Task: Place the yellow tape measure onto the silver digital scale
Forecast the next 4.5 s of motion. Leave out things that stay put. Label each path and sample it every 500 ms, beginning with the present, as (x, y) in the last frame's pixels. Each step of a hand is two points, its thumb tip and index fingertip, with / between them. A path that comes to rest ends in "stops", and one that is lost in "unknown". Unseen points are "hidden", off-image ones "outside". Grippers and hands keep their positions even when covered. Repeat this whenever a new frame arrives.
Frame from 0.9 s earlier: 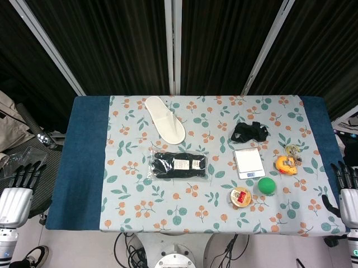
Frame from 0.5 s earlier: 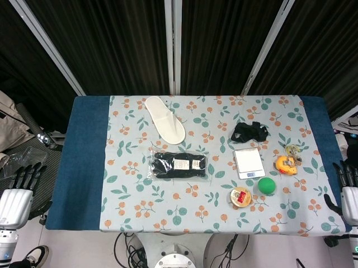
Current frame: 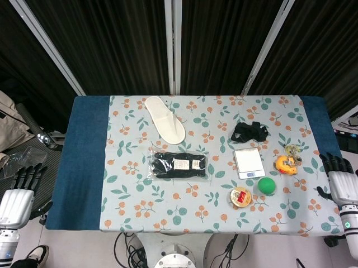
yellow tape measure: (286, 164) (286, 164) (286, 164) (286, 165) (284, 158) (270, 156) (256, 156) (252, 158) stops
left robot hand: (51, 203)/(46, 167) (50, 205)/(45, 170) (50, 205)/(45, 170) (50, 206)/(46, 170) (51, 206)/(46, 170) (50, 207)/(45, 171) (48, 207)/(43, 172) (47, 208)/(42, 172) (45, 207)/(39, 172) (43, 207)/(36, 171)
right robot hand: (318, 188)/(321, 155) (295, 175)/(291, 146) (285, 178)/(280, 150) (284, 175)/(281, 155) (283, 168)/(279, 148) (270, 166)/(265, 145) (257, 166)/(249, 146) (255, 169)/(247, 145) (273, 175)/(272, 143) (299, 183)/(307, 146)

